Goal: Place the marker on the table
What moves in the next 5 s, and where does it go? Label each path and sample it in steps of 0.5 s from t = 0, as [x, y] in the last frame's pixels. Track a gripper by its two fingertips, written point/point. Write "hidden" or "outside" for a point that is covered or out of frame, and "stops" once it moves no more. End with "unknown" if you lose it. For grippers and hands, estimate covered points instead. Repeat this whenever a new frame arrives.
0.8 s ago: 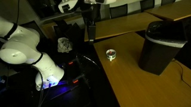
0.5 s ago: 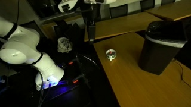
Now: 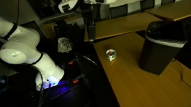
gripper: [92, 44]/[90, 35] [102, 44]/[95, 38] [109, 40]/[100, 39] [111, 38]/[101, 38] [111, 38]/[101, 38] [113, 37]/[104, 39] [114, 45]/[106, 46] [114, 49]/[108, 50] [112, 52]/[108, 53] [112, 52]/[109, 53] [112, 52]/[111, 53]

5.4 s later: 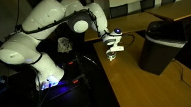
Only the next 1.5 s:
red marker: [113, 51] [115, 55] [118, 59] [120, 61]
gripper: [114, 50]/[112, 50] [115, 47]/[114, 47] [119, 50]/[117, 50] [120, 61]/[118, 61]

